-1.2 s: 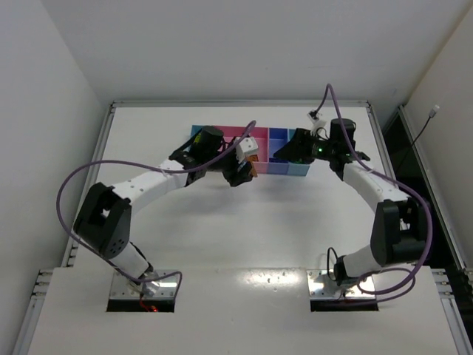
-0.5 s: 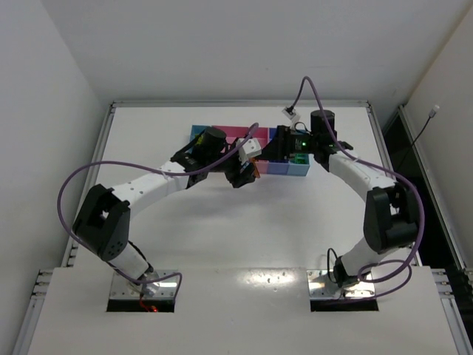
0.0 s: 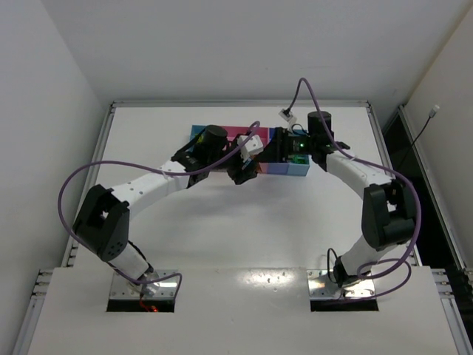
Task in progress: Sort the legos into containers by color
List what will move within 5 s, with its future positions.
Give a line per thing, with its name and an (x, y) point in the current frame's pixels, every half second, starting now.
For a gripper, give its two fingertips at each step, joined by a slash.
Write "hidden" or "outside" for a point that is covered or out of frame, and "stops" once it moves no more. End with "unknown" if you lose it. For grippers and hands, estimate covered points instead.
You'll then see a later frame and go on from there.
orange-brown flat lego: (257, 166) (258, 163) (261, 160) (271, 152) (288, 141) (302, 141) (302, 141) (302, 142) (300, 142) (288, 141) (274, 149)
purple rounded lego: hidden hidden hidden hidden (260, 152) hidden hidden (277, 151) stops
robot's left gripper: (250, 159)/(257, 175) (250, 156)/(257, 172) (250, 154)/(257, 170) (246, 159)/(253, 175) (256, 143)/(264, 158) (266, 144)/(273, 156) (271, 138)/(278, 150) (275, 141)/(282, 153) (272, 131)/(283, 146) (210, 85)/(229, 91) (185, 104)/(205, 104)
robot's right gripper: (254, 160)/(260, 160) (254, 160)/(256, 160) (255, 157)/(257, 158) (265, 149)/(267, 150) (285, 140)/(290, 141) (300, 140)/(305, 142) (300, 141)/(305, 143) (300, 142)/(305, 143) (300, 142)/(305, 144) (278, 135)/(283, 136) (255, 144)/(260, 144)

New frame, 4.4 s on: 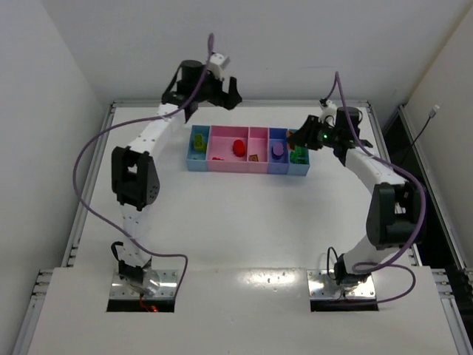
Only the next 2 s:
orange-brown flat lego: (290, 140) (276, 148) (262, 156) (259, 158) (259, 158)
robot's left gripper: (223, 90)/(242, 100) (185, 103)/(205, 103) (184, 100)/(204, 102) (180, 111)/(201, 113) (160, 137)/(182, 137)
robot's right gripper: (287, 140)/(292, 141) (255, 141)/(261, 140) (251, 147)/(262, 146) (250, 143)/(263, 140) (319, 127)/(335, 128)

